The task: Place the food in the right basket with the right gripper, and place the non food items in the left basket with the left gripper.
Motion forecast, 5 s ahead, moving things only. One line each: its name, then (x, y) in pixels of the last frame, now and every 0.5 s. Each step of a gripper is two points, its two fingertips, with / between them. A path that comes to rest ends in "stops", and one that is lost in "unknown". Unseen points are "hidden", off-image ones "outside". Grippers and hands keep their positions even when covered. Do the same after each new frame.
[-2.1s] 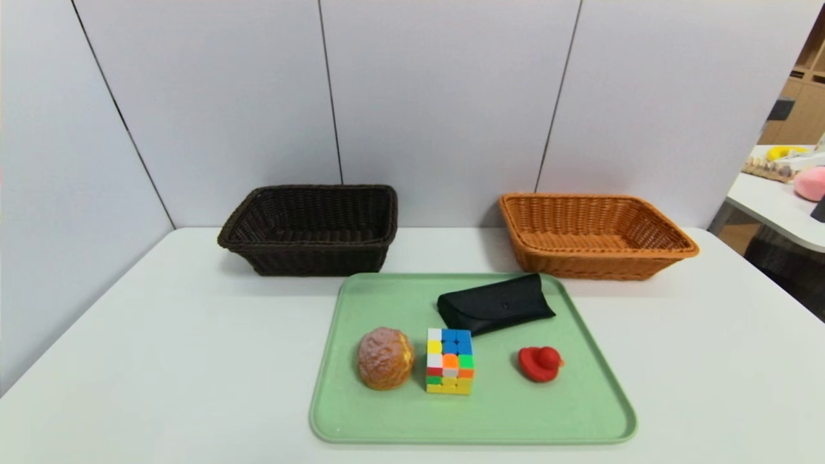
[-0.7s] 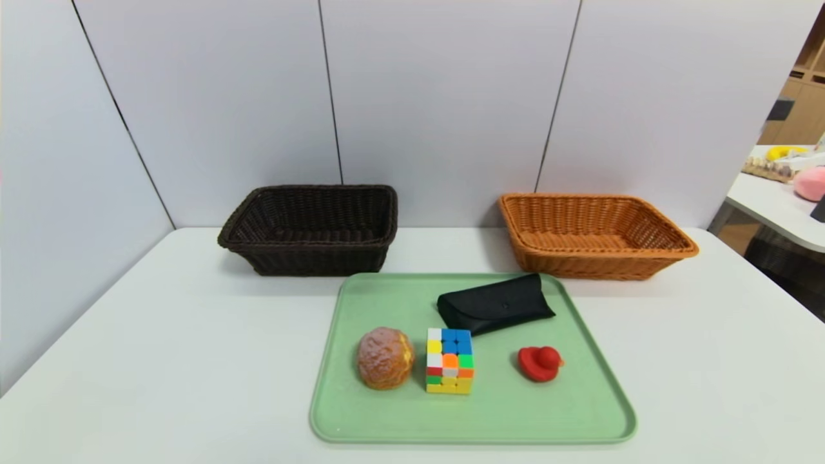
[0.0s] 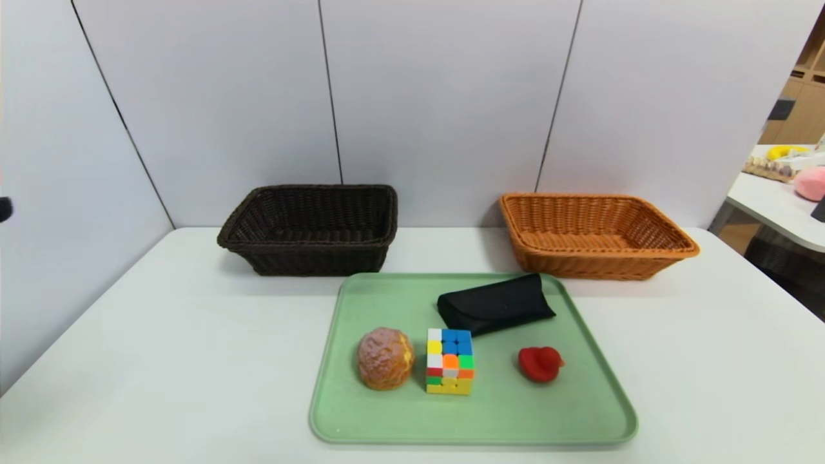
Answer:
left gripper: (12, 206)/(0, 187) (165, 255)/(84, 227) (320, 233)/(250, 211) (397, 271)/(326, 254) (474, 308)/(402, 296) (491, 326)/(418, 317) (488, 327)/(416, 324) (484, 328)/(414, 326) (487, 339)/(418, 335) (486, 346)/(419, 342) (485, 353)/(419, 349)
right gripper: outside (615, 63)/(696, 64) (584, 153)/(661, 146) (624, 178)/(701, 169) (664, 203)/(741, 193) (694, 221)/(772, 209) (711, 228)/(791, 215) (715, 232)/(796, 219) stops

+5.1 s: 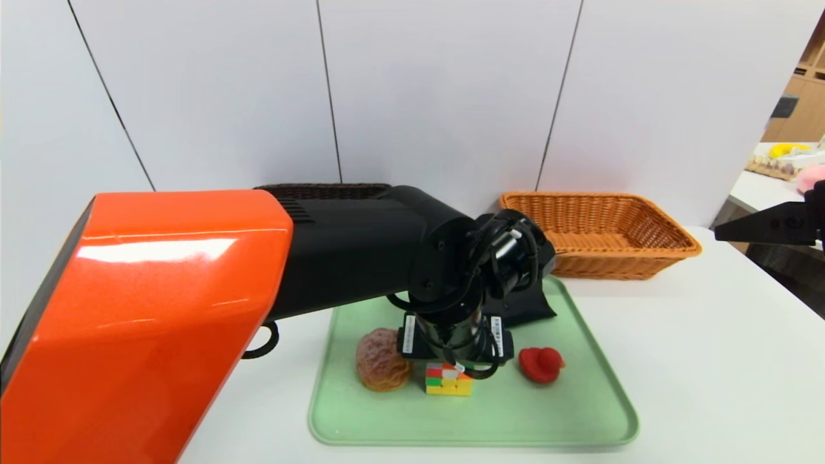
multicolored puzzle cube: (450, 361) (449, 361) (448, 362) (437, 341) (383, 238) (333, 162) (305, 196) (304, 221) (306, 231) stops
left gripper: (485, 354)/(419, 351) (480, 357)/(421, 352) (475, 359)/(423, 353) (461, 340)/(414, 334) (405, 237)/(361, 234) (353, 162)/(313, 160) (324, 196)/(286, 194) (324, 221)/(286, 220) (325, 231)/(286, 230) (345, 225)/(299, 222) (375, 210)/(321, 205)
right gripper: (714, 233)/(795, 220) (715, 232)/(796, 219) (715, 231)/(796, 219) (716, 230)/(798, 217) (722, 227)/(803, 214) (730, 224)/(811, 211) (750, 225)/(824, 212) (766, 230)/(824, 217) (771, 230)/(824, 217) (772, 232)/(824, 219) (772, 237)/(824, 224)

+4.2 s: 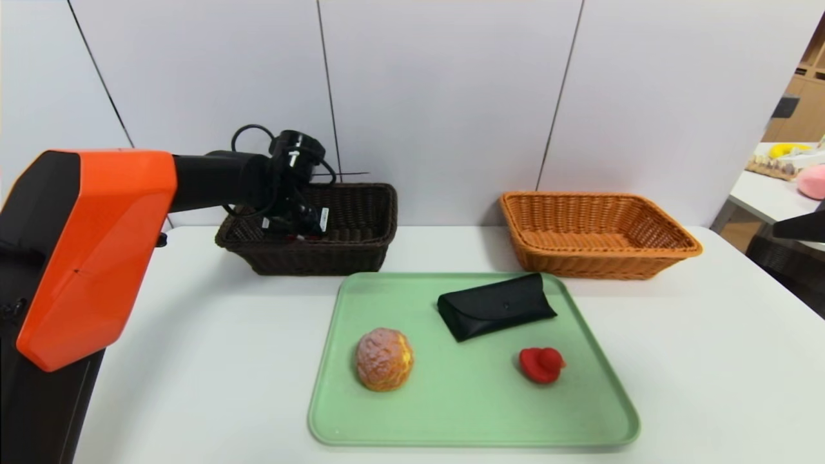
left gripper: (326, 233)/(286, 232) (357, 219)/(308, 215) (387, 204)/(329, 199) (392, 215)/(329, 207) (380, 243)/(315, 231) (351, 266)/(284, 250) (264, 269)/(194, 249) (210, 274)/(139, 254) (190, 285)/(117, 263) (176, 291)/(102, 268) (171, 291)/(97, 268)
right gripper: (772, 229)/(824, 217) (772, 234)/(824, 221) (772, 239)/(824, 226) (745, 245)/(804, 232) (701, 252)/(769, 238) (630, 258)/(705, 244) (471, 266)/(541, 249) (383, 296)/(452, 274) (362, 331)/(429, 309) (351, 354)/(416, 331) (352, 360)/(414, 338)

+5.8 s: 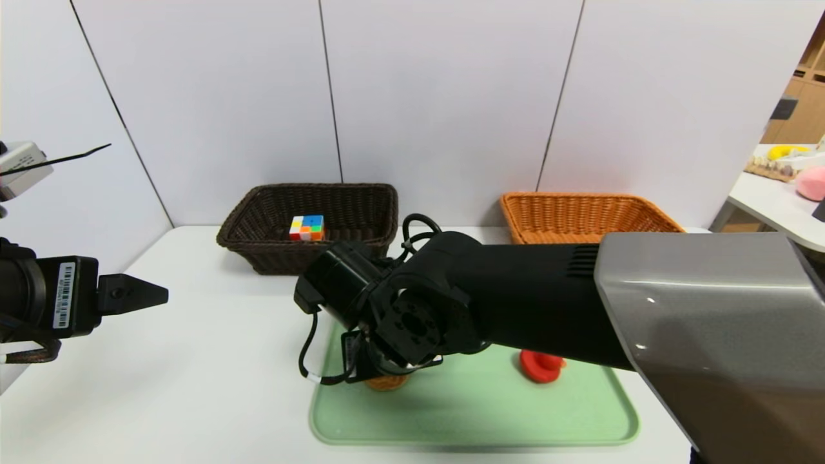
cream puff pastry: (385, 358) (427, 299) (517, 211) (599, 179) (602, 200) (591, 215) (589, 228) (599, 238) (603, 244) stops
left gripper: (169, 295)/(94, 272) (169, 303)/(95, 279) (174, 311)/(100, 285) (187, 315)/(113, 286) (208, 305)/(134, 279) (238, 269)/(166, 250) (305, 255)/(239, 238) (400, 275)/(340, 250) (468, 293)/(416, 262) (515, 309)/(471, 271) (520, 314)/(478, 277)
right gripper: (361, 365)/(409, 345) (403, 301)/(451, 288) (495, 207)/(541, 206) (579, 173)/(621, 179) (583, 194)/(624, 201) (580, 198)/(631, 210) (609, 184)/(670, 197) (665, 162)/(730, 168) (721, 147)/(780, 149) (777, 137)/(822, 140) outside

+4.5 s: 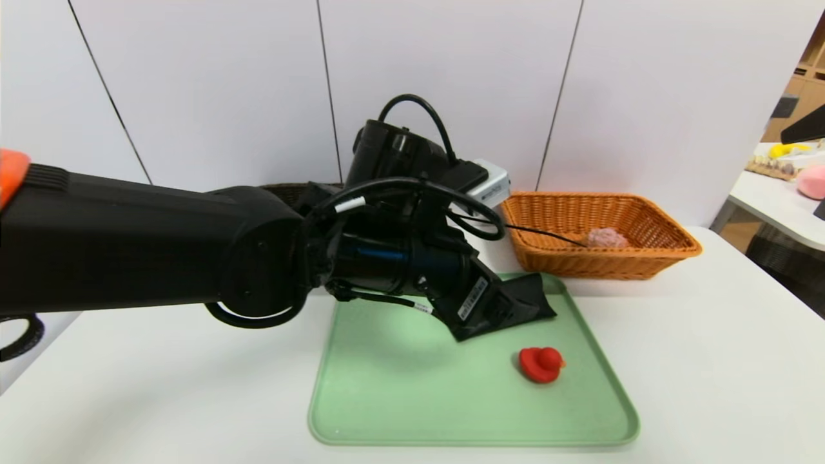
black glasses case: (496, 305) (496, 305) (496, 305) (496, 305) (496, 305) (497, 304) (498, 299) (484, 305) (467, 306) (436, 237) (388, 135)
left gripper: (518, 311)/(474, 272) (520, 314)/(478, 278) (520, 318)/(480, 282) (519, 321)/(480, 285) (517, 324)/(480, 287) (514, 322)/(481, 289) (508, 314)/(485, 290) (495, 318)/(473, 294) (481, 315)/(457, 291) (456, 237)/(426, 220) (413, 125)/(374, 119)

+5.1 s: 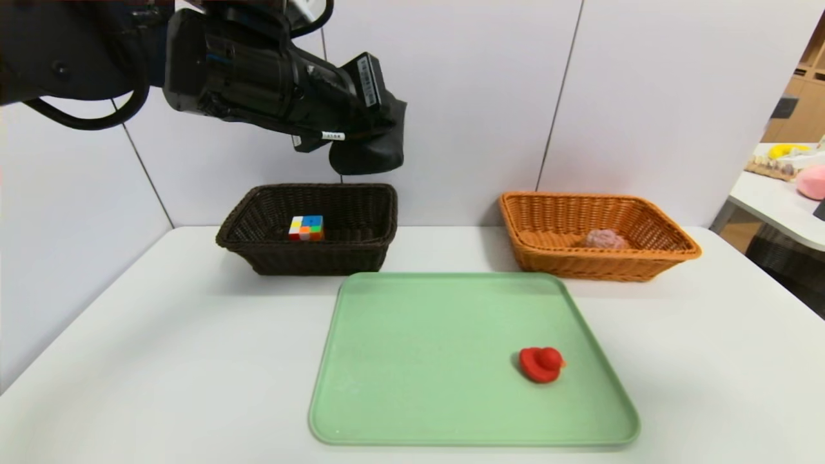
black glasses case: (370, 134) (343, 190) (345, 216) (354, 223) (360, 226) (361, 227) hidden hidden hidden (361, 227) (361, 227)
left gripper: (394, 122)/(355, 121) (365, 177)/(328, 182) (367, 202)/(331, 209) (378, 211)/(328, 221) (383, 205)/(323, 216) (385, 159)/(321, 162) (419, 258)/(364, 232) (481, 320)/(429, 266) (503, 370)/(458, 304) (515, 399)/(481, 326) (526, 399)/(496, 328)

